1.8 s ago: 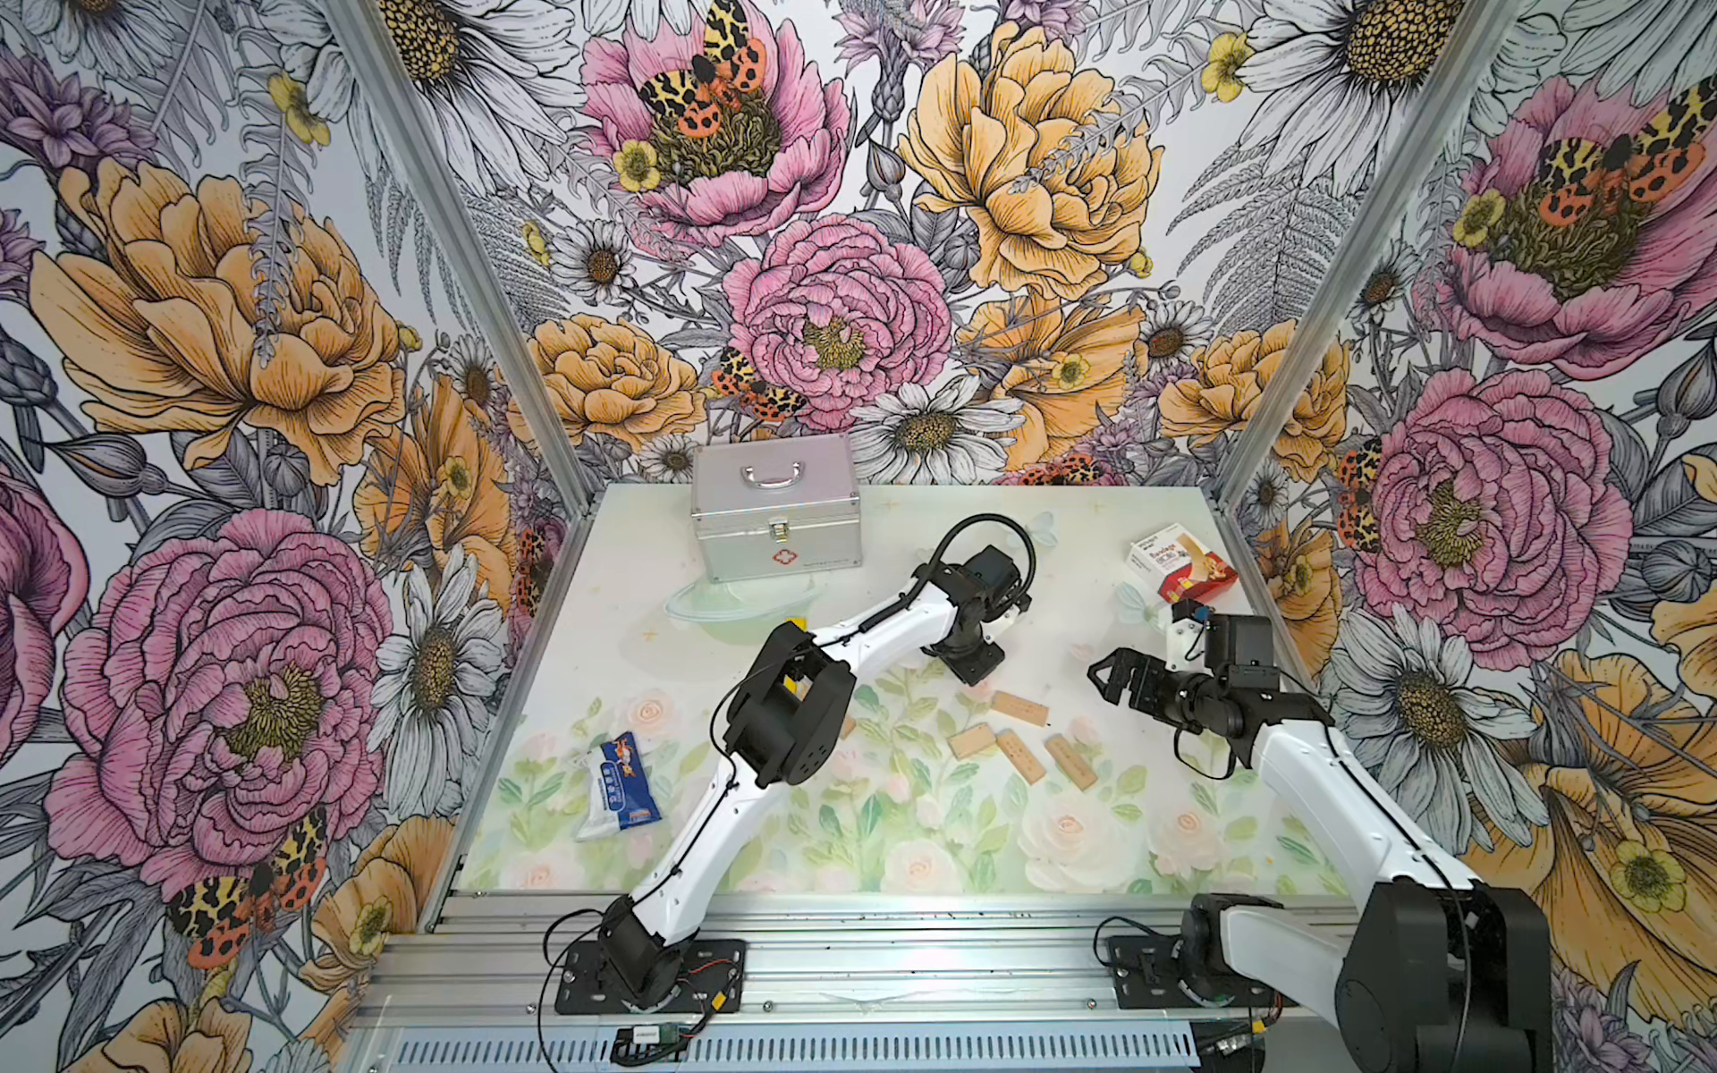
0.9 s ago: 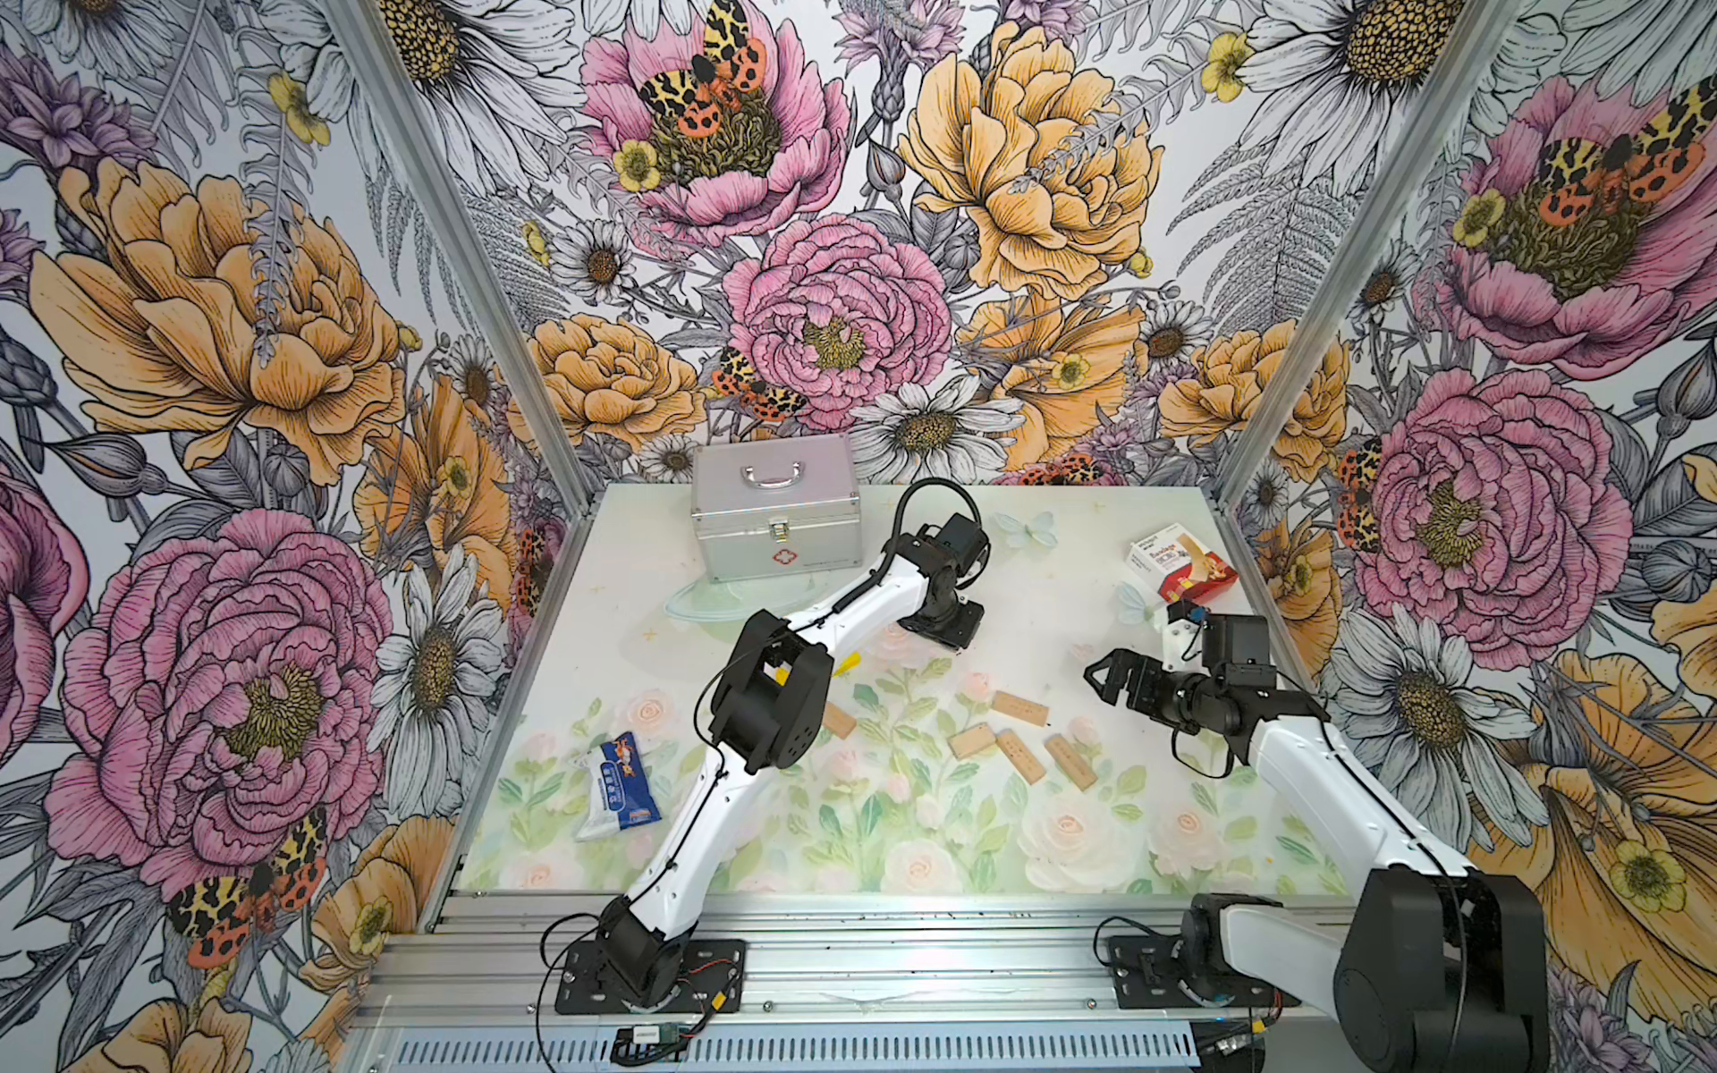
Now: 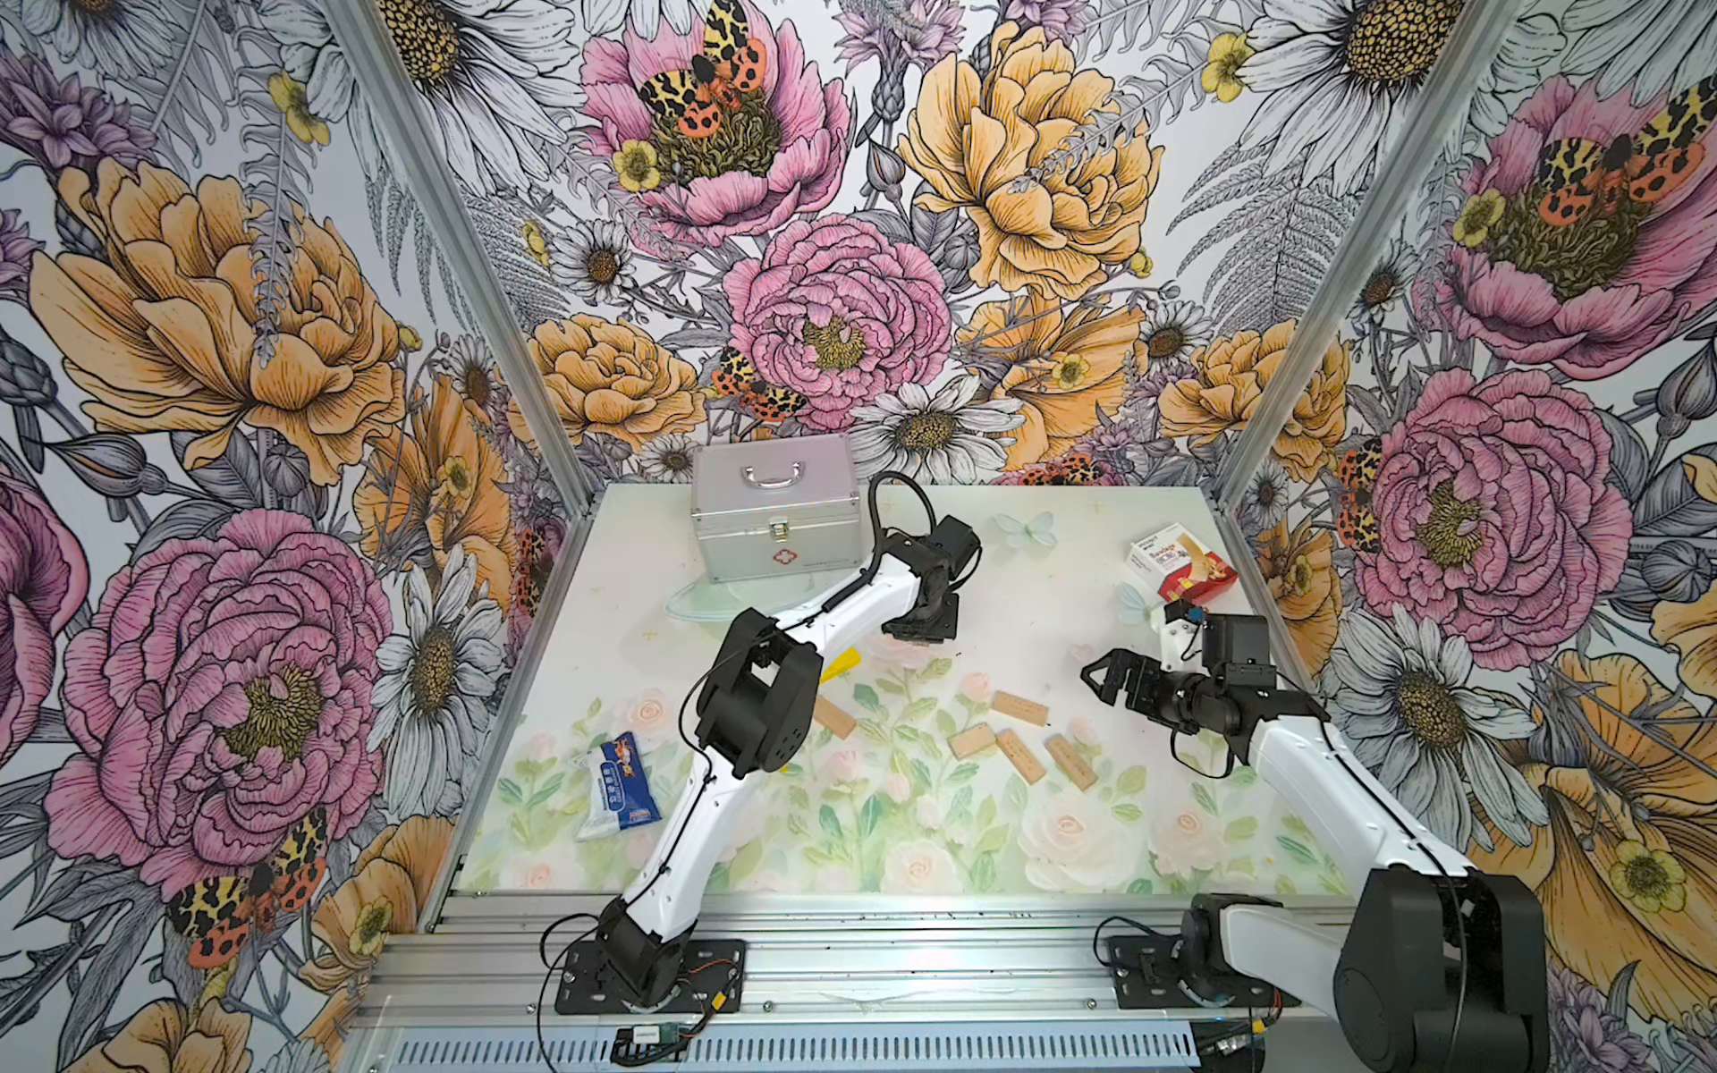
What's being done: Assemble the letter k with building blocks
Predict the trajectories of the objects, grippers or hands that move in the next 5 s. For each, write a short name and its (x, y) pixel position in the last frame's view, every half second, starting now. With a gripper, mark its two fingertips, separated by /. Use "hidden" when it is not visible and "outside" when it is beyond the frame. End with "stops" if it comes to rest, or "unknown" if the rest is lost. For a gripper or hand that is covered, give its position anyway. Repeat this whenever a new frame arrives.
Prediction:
left gripper: (909, 636)/(931, 638) (910, 646)/(931, 646) (924, 654)/(946, 654) (932, 652)/(954, 652) (936, 656)/(957, 656) (934, 664)/(956, 664) (923, 663)/(944, 663) (914, 660)/(935, 660) (912, 660)/(934, 660) (906, 662)/(940, 662) (908, 653)/(950, 657)

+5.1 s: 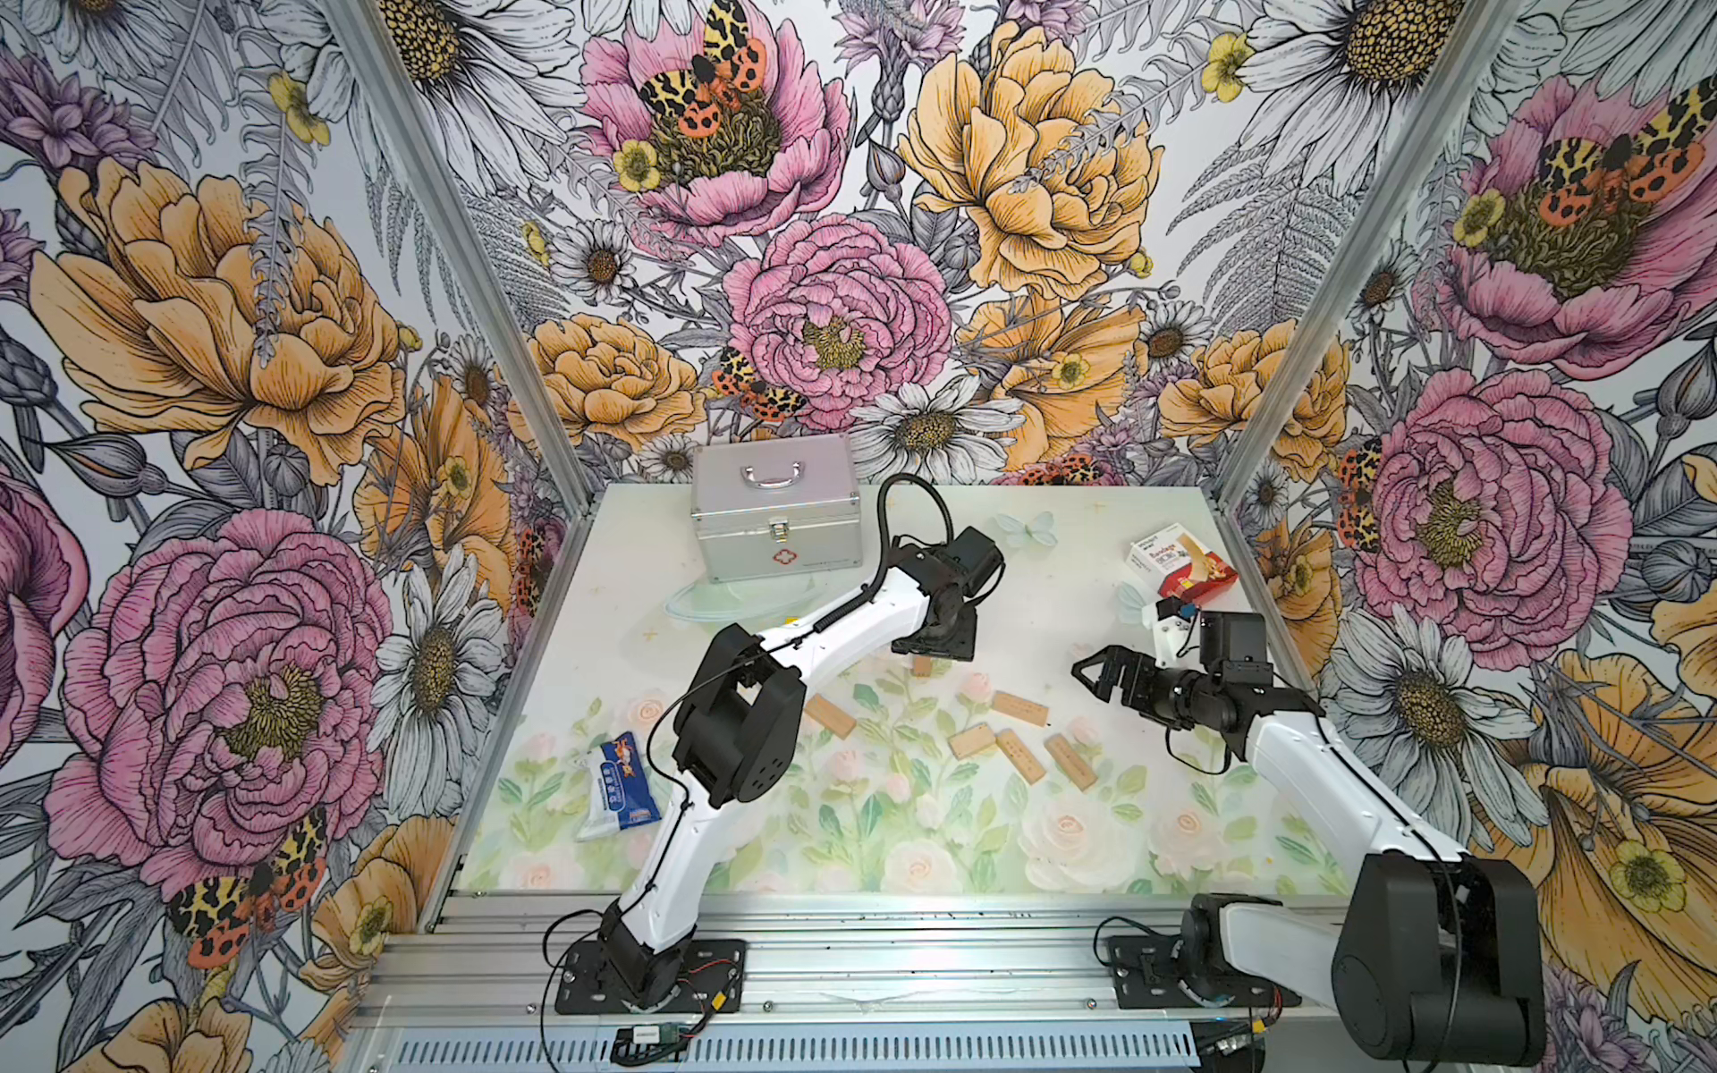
left gripper: (909, 649)/(952, 655) (909, 659)/(947, 667) (879, 707)/(898, 673) (854, 704)/(865, 666) (825, 684)/(836, 651) (824, 681)/(835, 652) (827, 681)/(837, 655) (829, 679)/(837, 655) (834, 682)/(842, 660) stops
right gripper: (1070, 668)/(1092, 695) (1058, 673)/(1079, 700) (1024, 687)/(1043, 714) (985, 701)/(1003, 728) (933, 721)/(954, 744) (931, 719)/(952, 746) (934, 720)/(958, 748) (936, 729)/(965, 753) stops

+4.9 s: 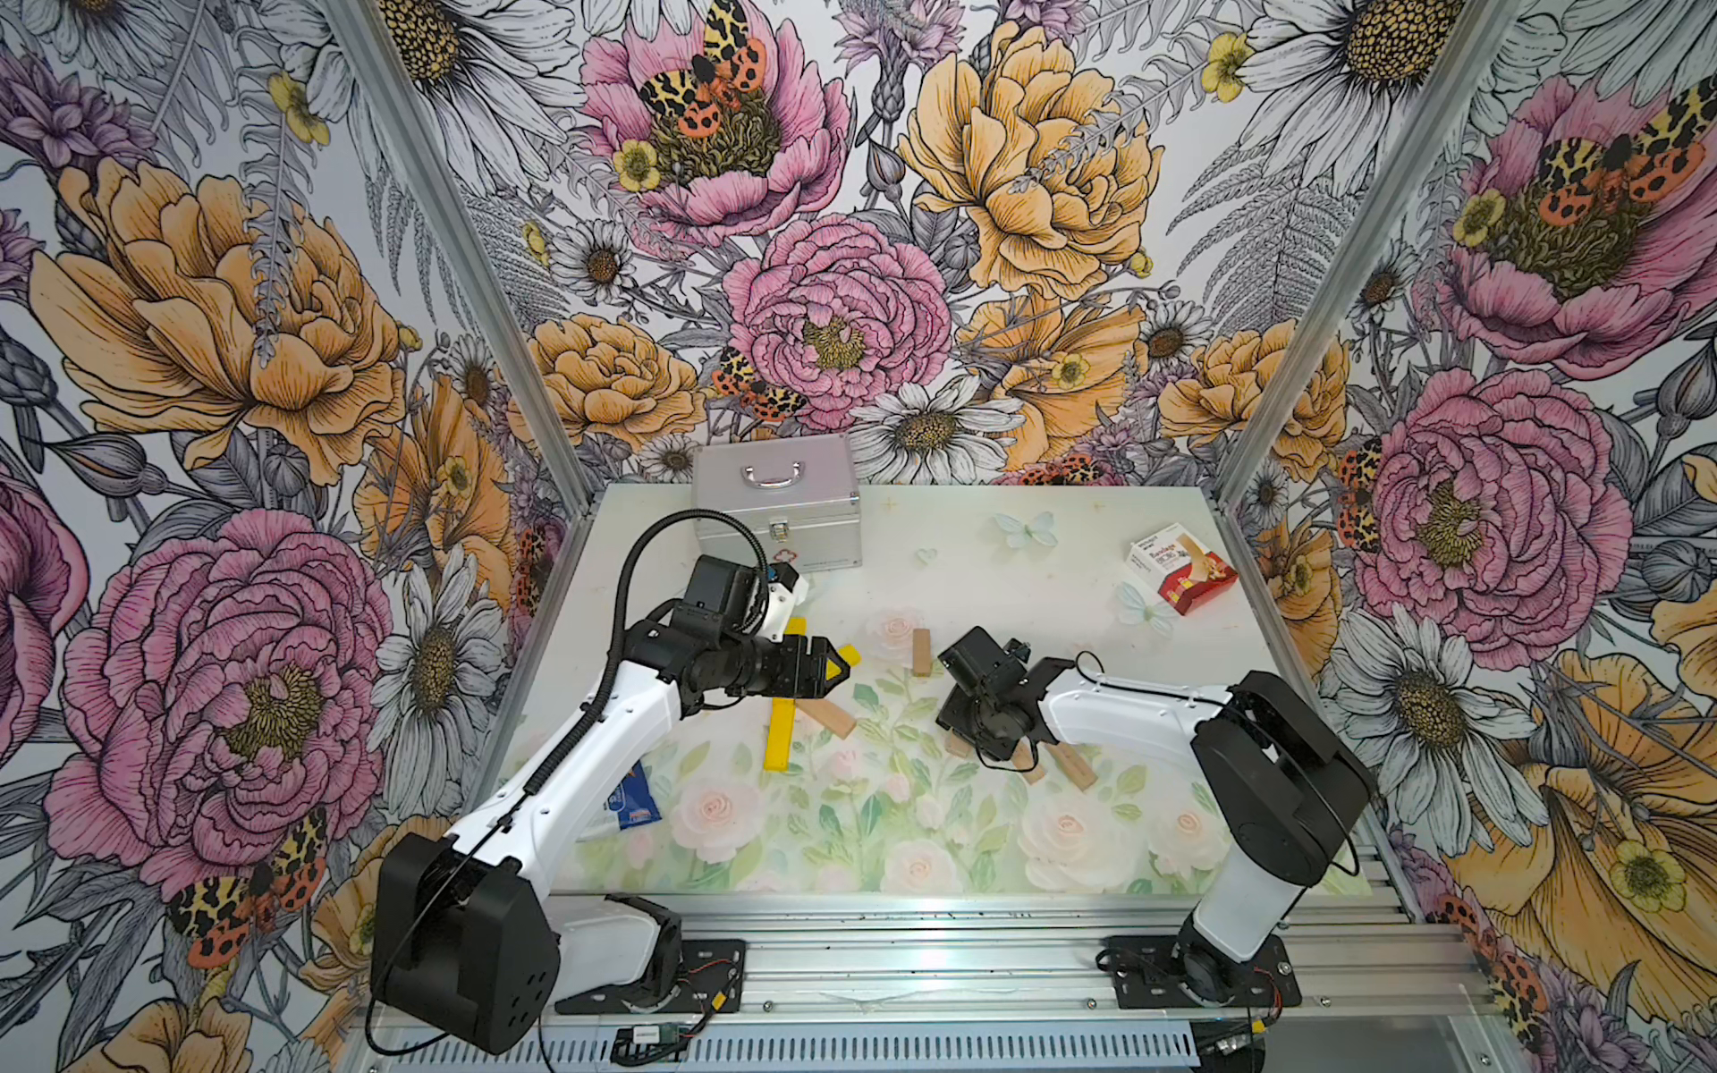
wooden block 2: (969, 740) (963, 738) (959, 742) hidden hidden (926, 703) stops
right gripper: (944, 724)/(976, 748) (939, 724)/(974, 743) (941, 738)/(972, 745) (933, 724)/(960, 728) (923, 715)/(950, 717) (915, 710)/(942, 711) (909, 705)/(936, 705) stops

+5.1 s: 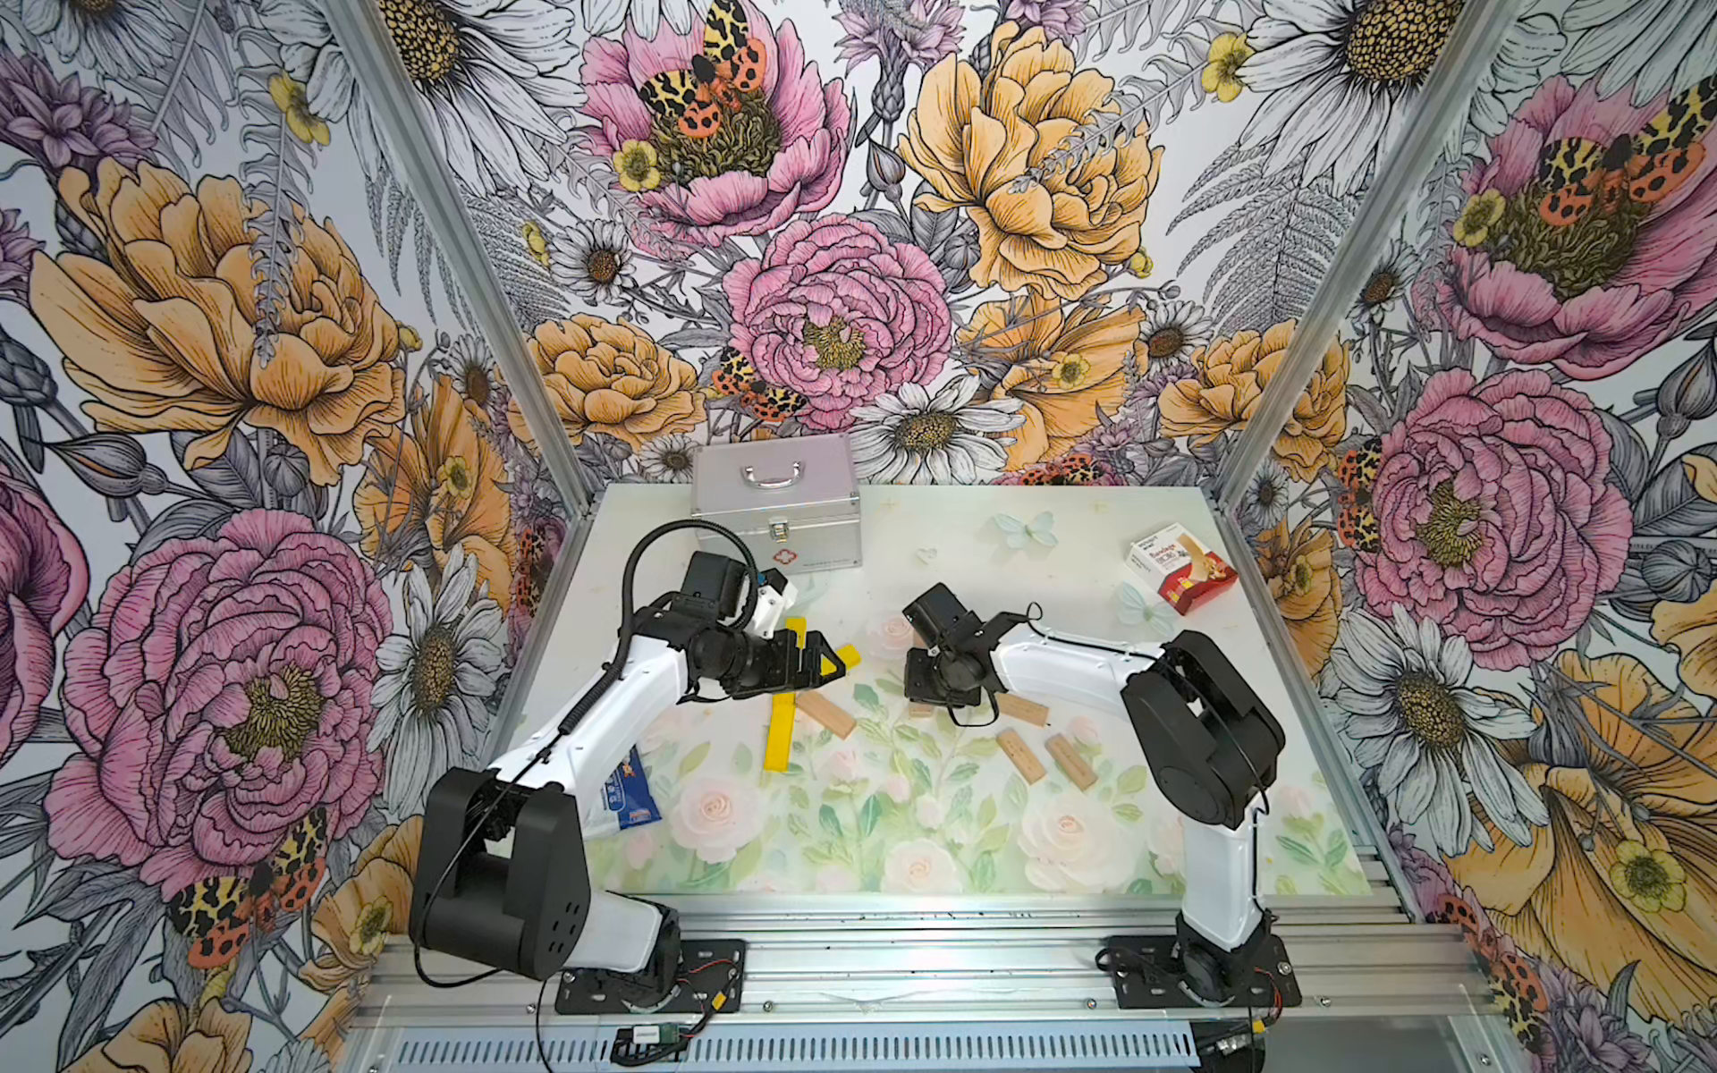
left gripper: (834, 676)/(845, 660) (834, 676)/(845, 660) (834, 676)/(845, 660) (834, 676)/(845, 660) (834, 676)/(845, 660) (835, 677)/(846, 661) (837, 679)/(848, 662) (837, 679)/(848, 663) (847, 676)/(858, 660) (879, 667)/(888, 651) (897, 674)/(905, 658)
right gripper: (909, 697)/(936, 697) (909, 695)/(936, 695) (909, 695)/(936, 695) (909, 693)/(936, 695) (909, 692)/(936, 695) (910, 693)/(939, 696) (912, 695)/(944, 697) (914, 686)/(948, 690) (920, 680)/(953, 685) (942, 683)/(971, 688) (954, 687)/(977, 693)

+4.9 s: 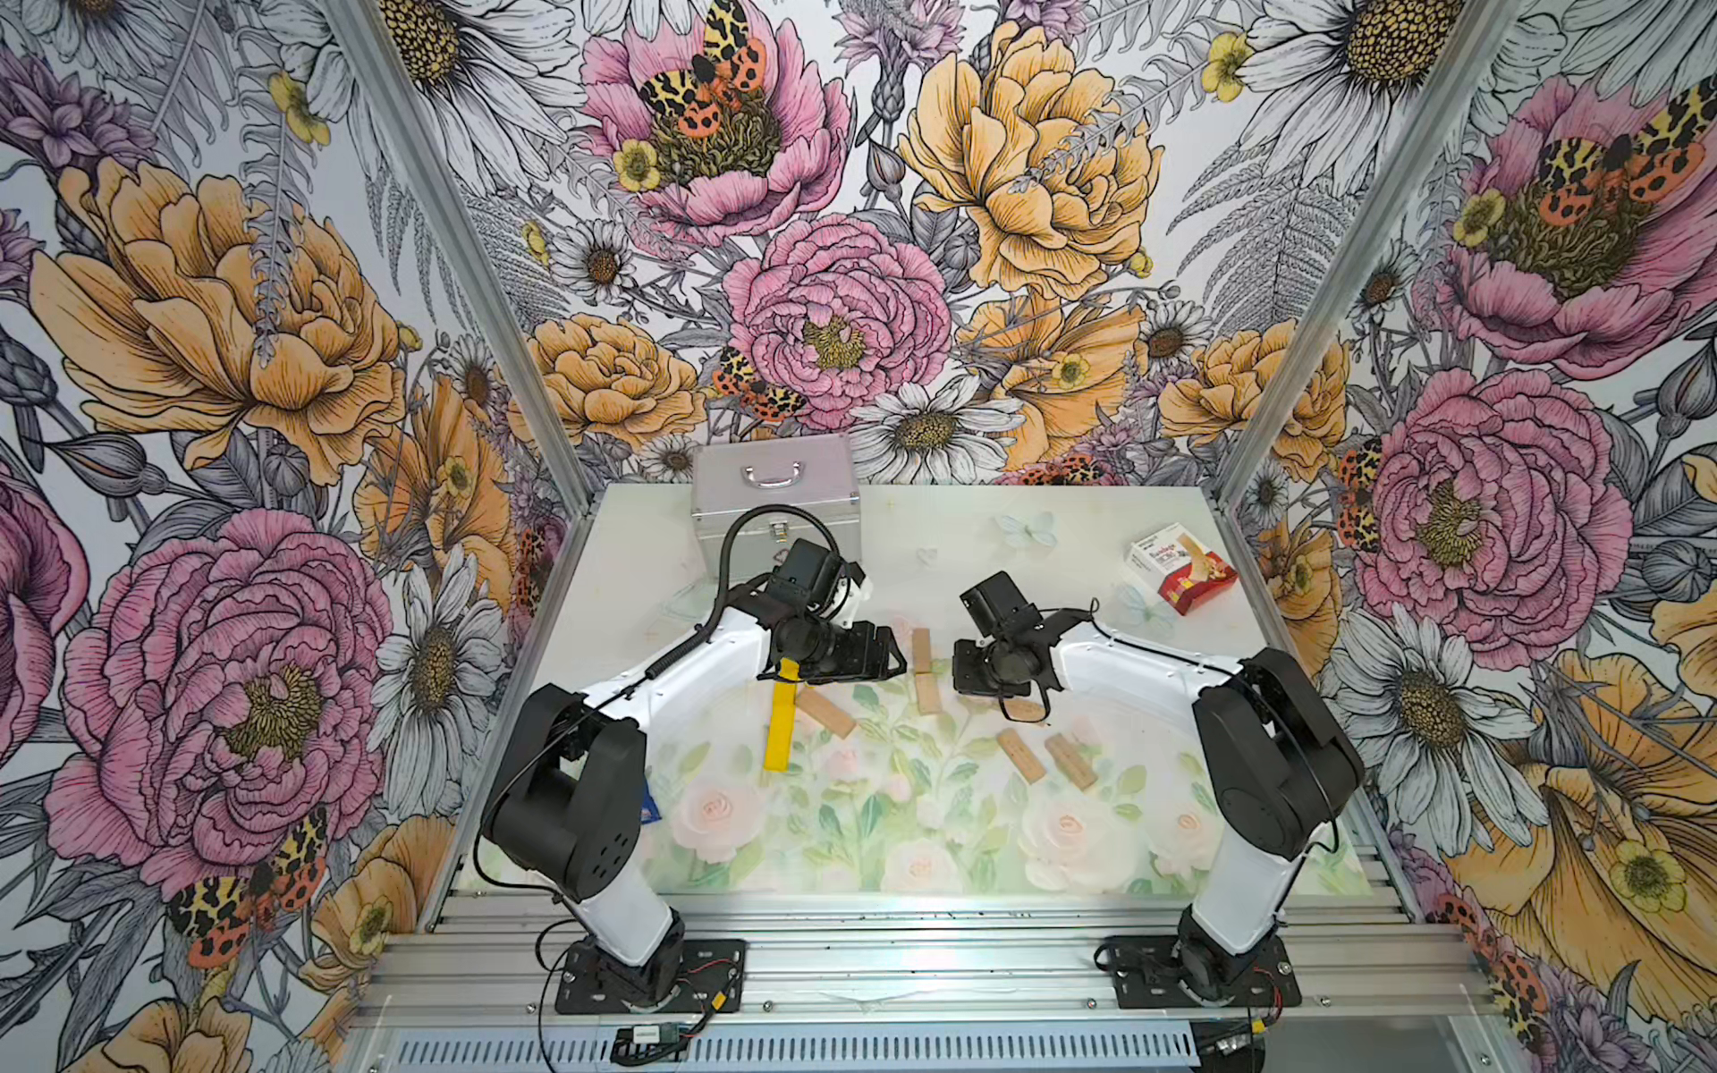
left gripper: (896, 673)/(904, 657) (902, 682)/(909, 666) (907, 689)/(913, 673) (909, 689)/(915, 673) (921, 676)/(926, 658) (945, 685)/(952, 665) (988, 737)/(1001, 715) (1006, 753)/(1028, 738) (1000, 763)/(1041, 756) stops
right gripper: (955, 687)/(979, 692) (946, 690)/(966, 698) (939, 692)/(954, 702) (936, 689)/(950, 700) (938, 672)/(952, 687) (955, 673)/(967, 696) (1022, 690)/(1031, 718) (1092, 701)/(1094, 729) (1104, 701)/(1111, 726) stops

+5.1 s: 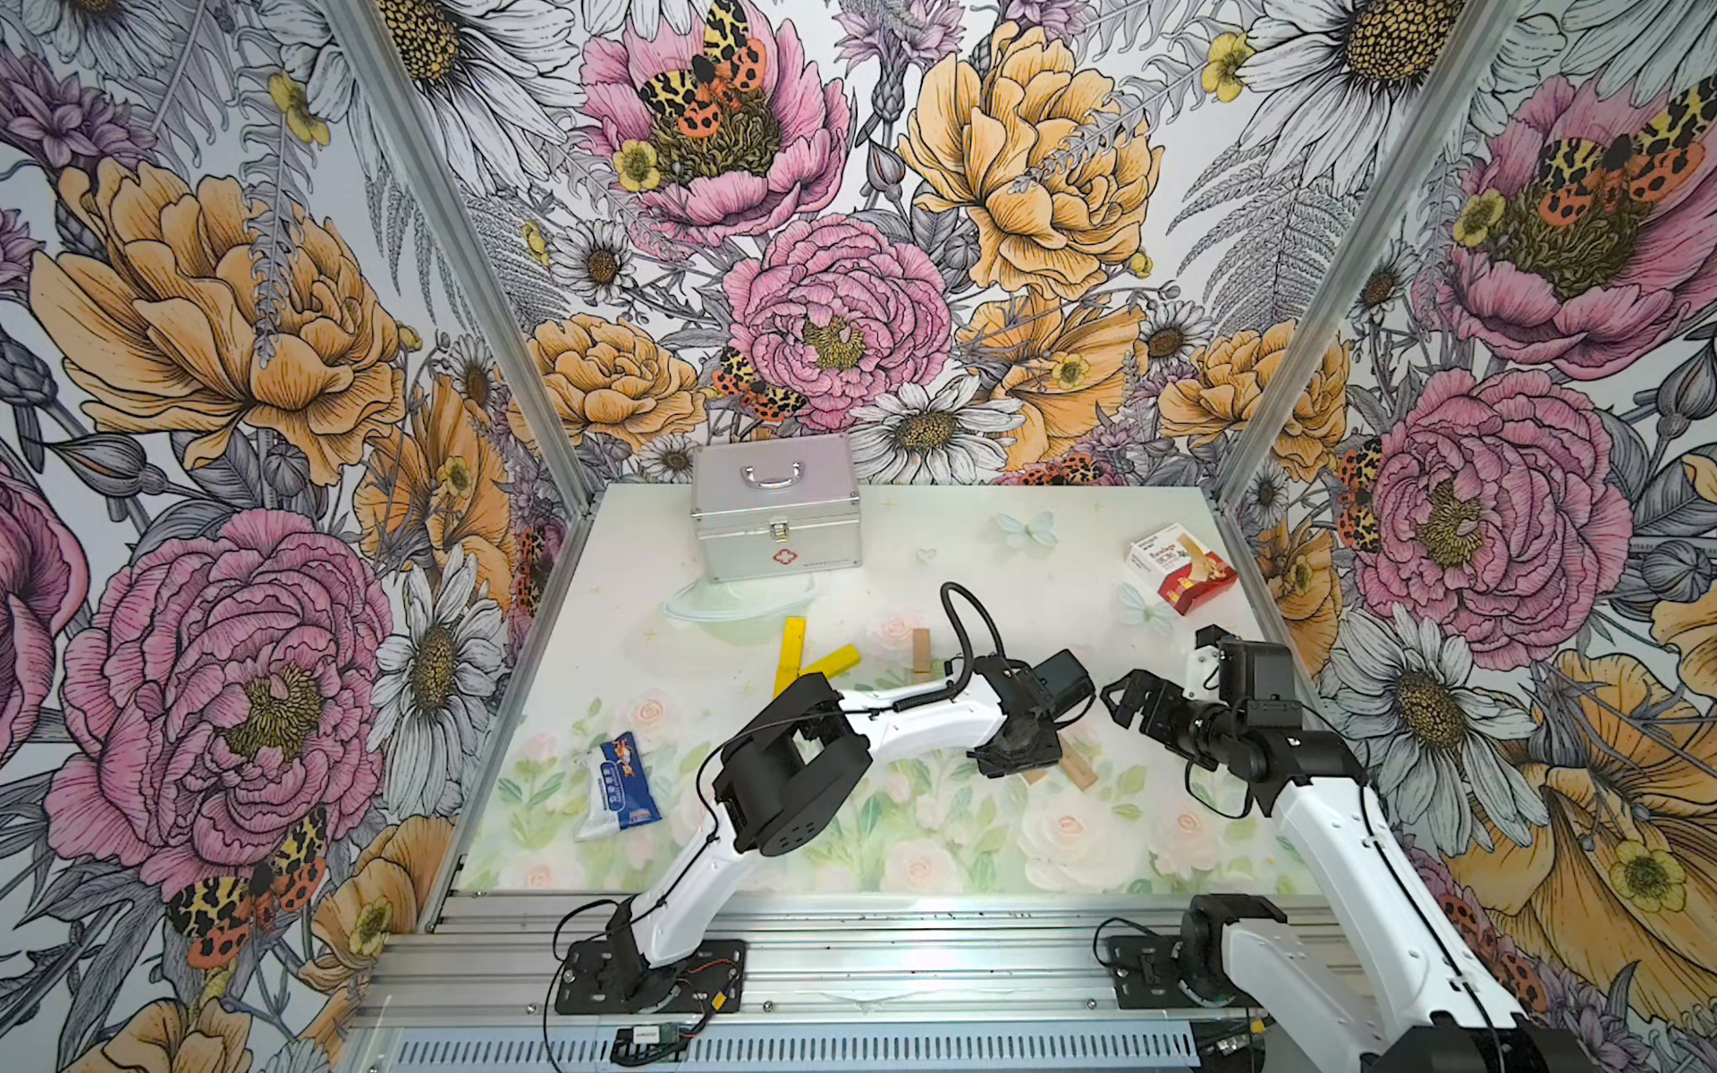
wooden block 3: (1020, 754) (1025, 756) (1003, 765) (940, 736) (907, 741) (907, 748) (920, 746) stops
left gripper: (1006, 765)/(1033, 754) (1009, 751)/(1036, 746) (990, 756)/(1017, 754) (926, 726)/(953, 725) (894, 734)/(921, 734) (893, 743)/(920, 743) (907, 740)/(934, 740) stops
right gripper: (1103, 695)/(1119, 722) (1103, 695)/(1119, 722) (1105, 692)/(1119, 719) (1101, 690)/(1116, 719) (1082, 689)/(1099, 717) (1068, 684)/(1087, 711) stops

